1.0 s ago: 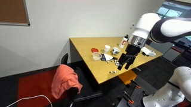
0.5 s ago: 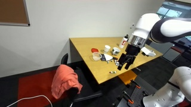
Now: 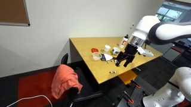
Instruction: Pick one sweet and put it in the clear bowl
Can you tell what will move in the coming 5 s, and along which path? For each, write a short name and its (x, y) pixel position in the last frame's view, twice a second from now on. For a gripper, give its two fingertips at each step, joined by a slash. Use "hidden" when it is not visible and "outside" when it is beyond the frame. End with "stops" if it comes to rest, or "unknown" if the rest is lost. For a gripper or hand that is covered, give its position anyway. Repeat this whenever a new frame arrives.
small wrapped sweet: (111, 72) (111, 72) (111, 72) (111, 72) (111, 72) (111, 72) (111, 72) (111, 72) (111, 72) (111, 73) (109, 69)
gripper: (124, 66)/(117, 66) (124, 65)/(116, 62) (124, 64)/(116, 60) (124, 65)/(116, 62) (123, 65)/(116, 60) (123, 67)/(117, 62) (120, 70)/(114, 66) (117, 74)/(111, 69) (114, 74)/(110, 70) (112, 73)/(110, 72) (110, 71)/(109, 70)

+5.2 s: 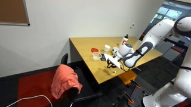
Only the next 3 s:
small wrapped sweet: (108, 67) (105, 59) (104, 56) (104, 53) (100, 53) (98, 56) (97, 58)
gripper: (109, 68)/(108, 66) (107, 59)/(105, 58) (106, 57)/(105, 56) (105, 53)/(103, 52) (101, 53)/(99, 52) (100, 54)/(96, 53) (101, 54)/(95, 51)

